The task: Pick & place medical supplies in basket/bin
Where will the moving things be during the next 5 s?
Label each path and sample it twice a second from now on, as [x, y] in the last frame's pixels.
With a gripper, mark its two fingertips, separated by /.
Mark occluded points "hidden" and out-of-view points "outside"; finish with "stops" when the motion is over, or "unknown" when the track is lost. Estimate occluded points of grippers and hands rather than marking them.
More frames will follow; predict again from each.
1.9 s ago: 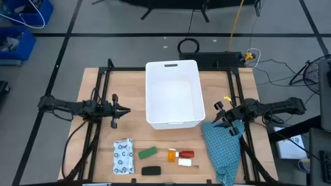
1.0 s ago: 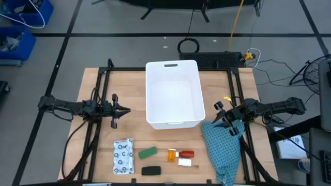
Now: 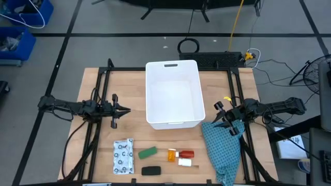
robot's right gripper: [213, 127]/[211, 125] [213, 127]/[211, 125] [213, 127]/[211, 125] [213, 127]/[211, 125] [212, 127]/[211, 125] [212, 126]/[211, 124] [212, 126]/[211, 124] [213, 124]/[212, 122] [216, 119]/[215, 118] [212, 116]/[212, 116] [196, 135]/[196, 135]

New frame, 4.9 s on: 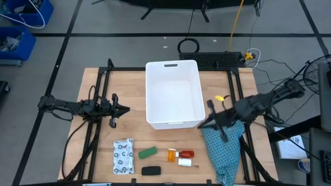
red bottle with white cap: [185, 154] [185, 154] [185, 154] [185, 154] [185, 154] [185, 154] [189, 151] [193, 147] [197, 144] [208, 120] [202, 103]
robot's right gripper: [198, 129]/[198, 129] [190, 147]/[190, 145] [191, 155]/[189, 147] [190, 156]/[188, 148] [188, 158]/[187, 150] [189, 158]/[188, 149] [188, 156]/[187, 151] [188, 155]/[186, 149] [201, 144]/[199, 138] [212, 120]/[212, 114] [213, 114]/[214, 107]

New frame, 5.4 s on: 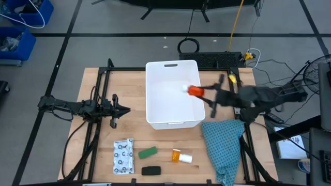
red bottle with white cap: [193, 90] [173, 82] [170, 86] [170, 90] stops
robot's right gripper: [195, 94]/[197, 87] [174, 82]/[174, 77] [172, 87]/[171, 83] [172, 92]/[171, 88] [175, 91]/[174, 83] [179, 79]/[180, 71] [209, 89]/[209, 88] [208, 109]/[208, 109] [200, 115]/[200, 115] [200, 120]/[200, 120] [198, 124]/[198, 124]

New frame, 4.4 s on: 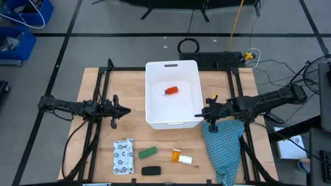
robot's left gripper: [131, 110]/[131, 111] [131, 110]/[131, 111] [131, 110]/[131, 111] [131, 110]/[131, 111] [131, 110]/[131, 111] [131, 110]/[131, 111] [131, 110]/[131, 112] [131, 110]/[131, 112] [131, 109]/[131, 111] [134, 110]/[134, 111] [148, 134]/[148, 135]
robot's right gripper: [200, 119]/[200, 119] [198, 124]/[198, 124] [197, 122]/[197, 122] [201, 127]/[201, 127] [197, 109]/[197, 109] [202, 110]/[202, 110] [207, 117]/[207, 117] [209, 119]/[209, 119] [206, 116]/[206, 116] [205, 111]/[205, 111] [205, 111]/[205, 111]

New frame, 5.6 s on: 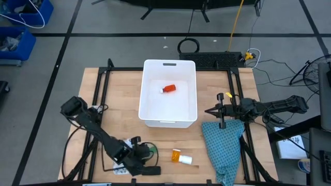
green bandage roll: [147, 152] [147, 152] [148, 153] [150, 150] [141, 140] [126, 116] [131, 97] [157, 84] [179, 90] [179, 95] [177, 99]
robot's left gripper: [149, 151]/[150, 159] [150, 144]/[153, 157] [148, 145]/[150, 157] [149, 149]/[149, 153] [144, 141]/[143, 143] [128, 115]/[128, 117] [119, 91]/[120, 93] [161, 81]/[161, 83] [180, 88]/[180, 89] [179, 98]/[179, 100] [176, 100]/[177, 101]

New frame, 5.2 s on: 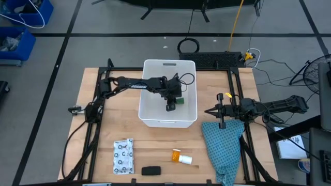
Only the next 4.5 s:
green bandage roll: [176, 101] [177, 107] stops
robot's left gripper: [176, 99]/[176, 102] [177, 90]/[177, 101] [152, 96]/[152, 99] [144, 110]/[144, 111] [140, 113]/[140, 113] [138, 113]/[138, 113] [130, 111]/[130, 111] [127, 110]/[127, 111] stops
robot's right gripper: [205, 111]/[205, 111] [205, 111]/[205, 111] [205, 111]/[205, 111] [205, 112]/[205, 112] [205, 111]/[205, 111] [205, 113]/[205, 113] [207, 116]/[207, 116] [207, 116]/[207, 116] [209, 126]/[209, 126] [194, 147]/[193, 141]

